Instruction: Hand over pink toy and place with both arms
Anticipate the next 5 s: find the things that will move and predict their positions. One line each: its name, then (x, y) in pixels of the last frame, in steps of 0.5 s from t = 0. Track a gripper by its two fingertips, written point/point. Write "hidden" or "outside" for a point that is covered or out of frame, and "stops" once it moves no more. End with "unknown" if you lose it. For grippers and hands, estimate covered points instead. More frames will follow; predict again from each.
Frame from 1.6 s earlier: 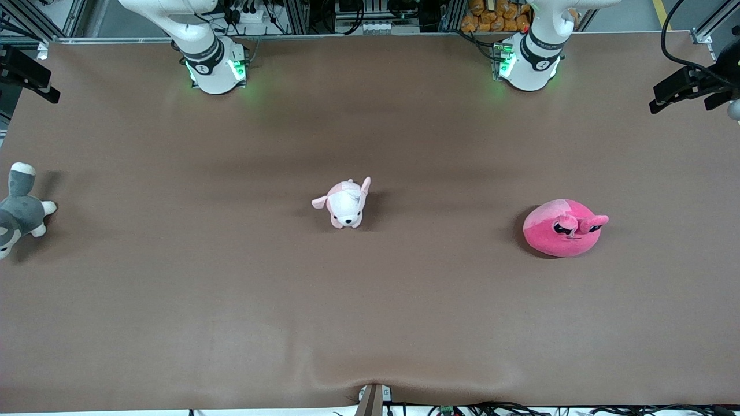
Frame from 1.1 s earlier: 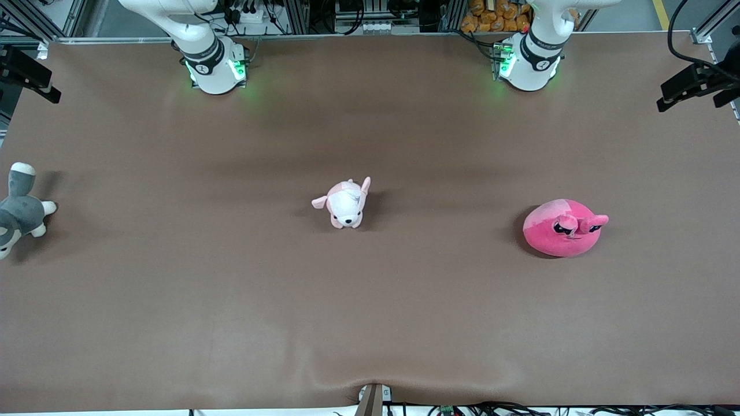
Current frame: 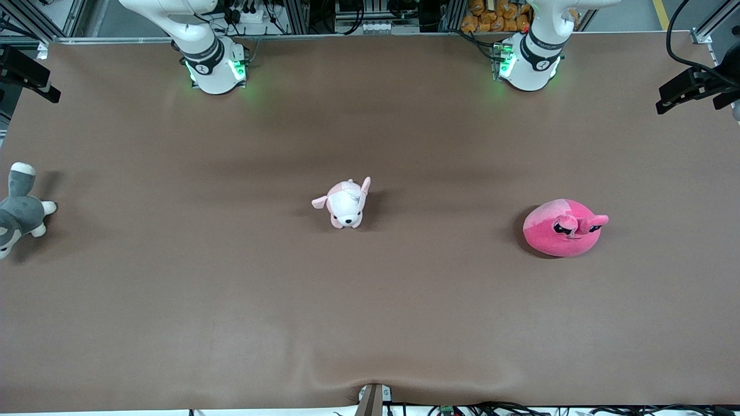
robot's left gripper: (666, 111)/(721, 104) (659, 117)/(713, 111) (658, 117)/(711, 111) (657, 118)/(711, 111) (657, 118)/(710, 111) (657, 118)/(711, 111) (657, 118)/(710, 111) (657, 118)/(711, 111) (657, 118)/(710, 112) (652, 129)/(700, 116) (655, 146)/(695, 122)

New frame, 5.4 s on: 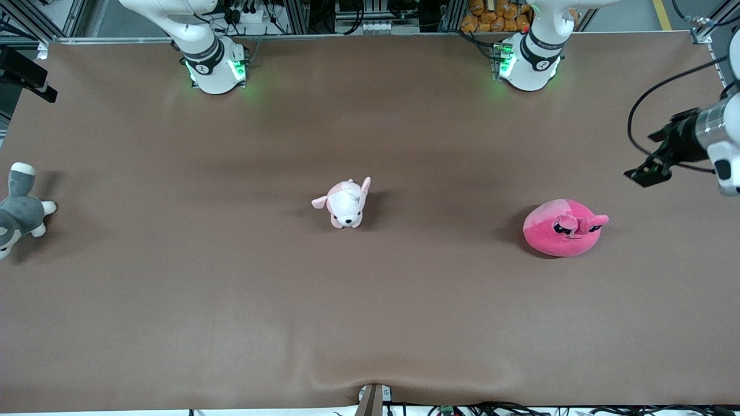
bright pink round plush toy: (563, 228) (563, 228) (563, 228) (563, 228) (563, 228) (562, 228) (563, 232) (546, 220) (491, 205) (425, 189) (359, 174)
robot's left gripper: (635, 172)/(657, 137) (614, 195)/(615, 155) (619, 215)/(614, 176) (614, 229)/(606, 194) (605, 235)/(598, 201) (588, 232)/(585, 210) (583, 224)/(583, 219) (570, 205)/(570, 200) (514, 185)/(514, 179) (404, 170)/(403, 164) (346, 157)/(344, 151)

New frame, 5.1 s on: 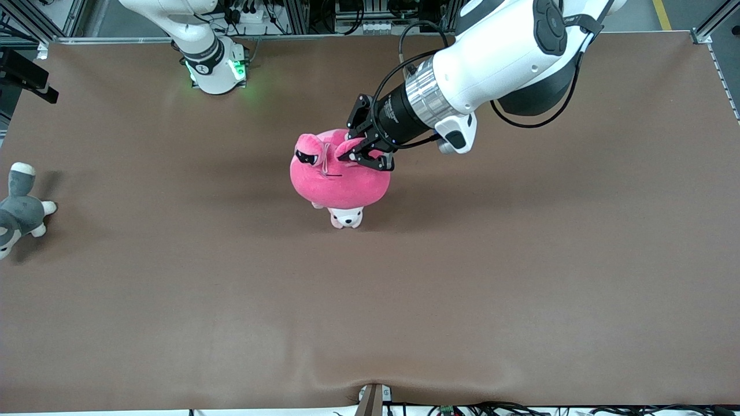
bright pink round plush toy: (340, 170) (337, 174) (334, 179) (334, 178) (334, 178) (334, 178) (333, 176) (338, 179) (298, 193) (231, 210) (177, 220)
robot's left gripper: (341, 155)/(339, 150) (334, 156)/(332, 150) (333, 156)/(332, 150) (333, 156)/(332, 150) (333, 156)/(332, 150) (334, 157)/(332, 151) (331, 155)/(329, 149) (333, 156)/(331, 150) (352, 173)/(345, 149) (437, 174)/(434, 129) (559, 194)/(575, 157)
robot's right gripper: (1, 96)/(54, 98) outside/(46, 98) outside/(51, 104) (25, 126)/(72, 129) (120, 128)/(154, 141) (233, 119)/(246, 157) (307, 123)/(308, 165) (313, 159)/(314, 171) (279, 185)/(279, 192) (191, 195)/(192, 201) (143, 220)/(145, 224)

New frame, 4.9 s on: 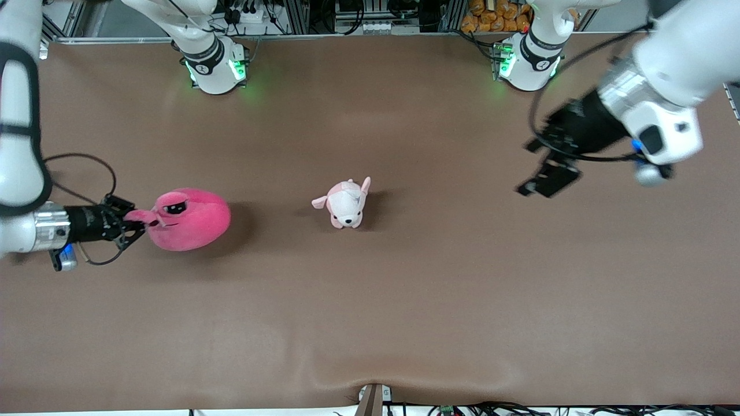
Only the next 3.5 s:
bright pink round plush toy: (185, 220) (162, 221) stops
robot's left gripper: (528, 191)/(536, 150) (619, 195)/(648, 166) (672, 188)/(710, 165) (649, 172)/(694, 157) (624, 129)/(677, 122) (623, 108)/(674, 102) (645, 108)/(697, 99) (641, 113)/(693, 104)
robot's right gripper: (153, 217)/(155, 222) (134, 219)/(136, 223) (71, 195)/(92, 215) (5, 122)/(47, 129) (42, 108)/(92, 108) (17, 117)/(69, 119) stops

